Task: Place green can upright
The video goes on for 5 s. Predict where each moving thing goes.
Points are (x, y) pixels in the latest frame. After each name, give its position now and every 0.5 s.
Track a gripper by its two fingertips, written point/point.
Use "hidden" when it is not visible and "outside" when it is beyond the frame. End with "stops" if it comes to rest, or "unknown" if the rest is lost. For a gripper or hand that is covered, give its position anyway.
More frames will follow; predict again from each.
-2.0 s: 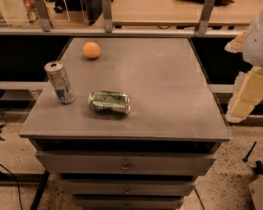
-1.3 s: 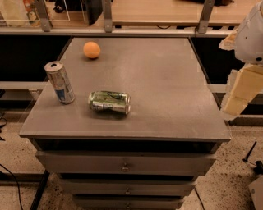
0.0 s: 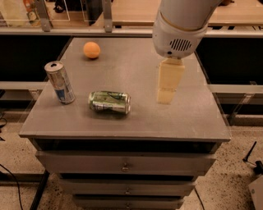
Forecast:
green can: (109, 103) (109, 103) (109, 103) (109, 103) (109, 103) (109, 103) (109, 103) (109, 103) (113, 101) (116, 91) (117, 88)
robot gripper with cream fingers: (164, 107)/(162, 52) (148, 112)/(146, 60) (130, 117)/(129, 68) (118, 120)/(119, 73) (110, 122)/(113, 75) (101, 124)/(105, 78) (93, 126)/(97, 81) (93, 117)/(96, 90) (98, 110)/(99, 90) (100, 100)/(102, 80) (101, 96)/(103, 77)

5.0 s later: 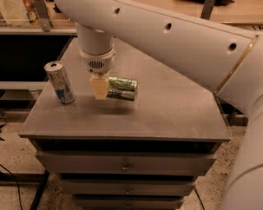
green can: (117, 88) (128, 88) (144, 88) (152, 82) (160, 76) (166, 74) (167, 77) (172, 74) (176, 72) (177, 71) (176, 69)
robot gripper with cream fingers: (101, 96)/(103, 77) (111, 94)/(113, 75) (125, 92)/(129, 75) (134, 84)/(137, 68) (142, 76)/(146, 61) (149, 70)/(153, 56) (153, 69)/(157, 57) (160, 65)/(164, 54) (166, 62)/(171, 50) (168, 61)/(172, 49) (170, 58)/(174, 46)

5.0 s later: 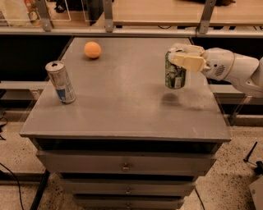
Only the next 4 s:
green can: (176, 69) (174, 66) (174, 67) (179, 70) (183, 73) (185, 76) (187, 79) stops
robot gripper with cream fingers: (170, 58)/(174, 46) (170, 57)/(173, 43) (170, 58)/(173, 44) (176, 61)/(177, 47) (182, 65)/(182, 50) (184, 71)/(183, 52) (189, 80)/(186, 52) (194, 84)/(191, 46) (191, 78)/(189, 37)

